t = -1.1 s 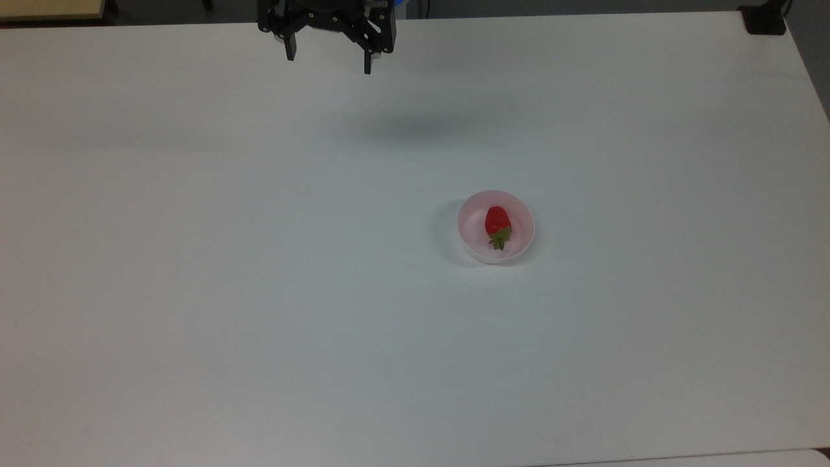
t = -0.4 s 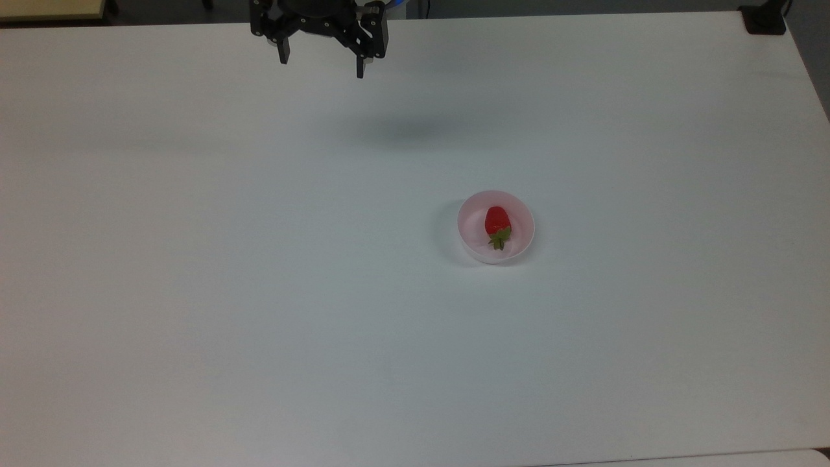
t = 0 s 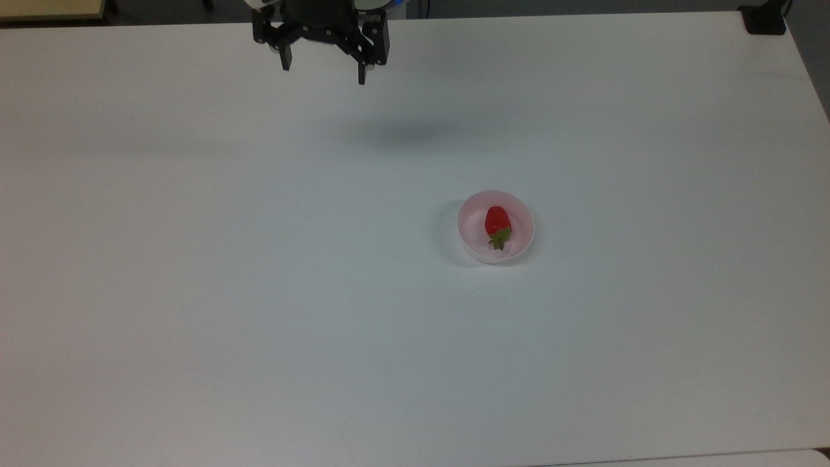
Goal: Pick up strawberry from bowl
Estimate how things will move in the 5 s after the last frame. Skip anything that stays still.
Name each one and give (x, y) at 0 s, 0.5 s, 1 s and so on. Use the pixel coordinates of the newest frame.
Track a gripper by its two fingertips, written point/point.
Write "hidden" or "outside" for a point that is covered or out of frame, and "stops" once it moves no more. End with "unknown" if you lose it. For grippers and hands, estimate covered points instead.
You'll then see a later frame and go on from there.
red toy strawberry: (498, 227) (498, 227) (498, 227) (498, 227) (498, 227) (498, 226) (499, 224) (439, 218) (331, 243) (298, 241) (311, 242)
gripper: (284, 63)/(357, 77) (327, 130)/(397, 137) (416, 177)/(468, 181) (469, 206)/(514, 211) (474, 213)/(515, 218) (476, 226)/(513, 230) (483, 227)/(511, 231) (425, 222)/(454, 224) (311, 247)/(340, 250) (274, 243)/(303, 247) (263, 225)/(325, 235)

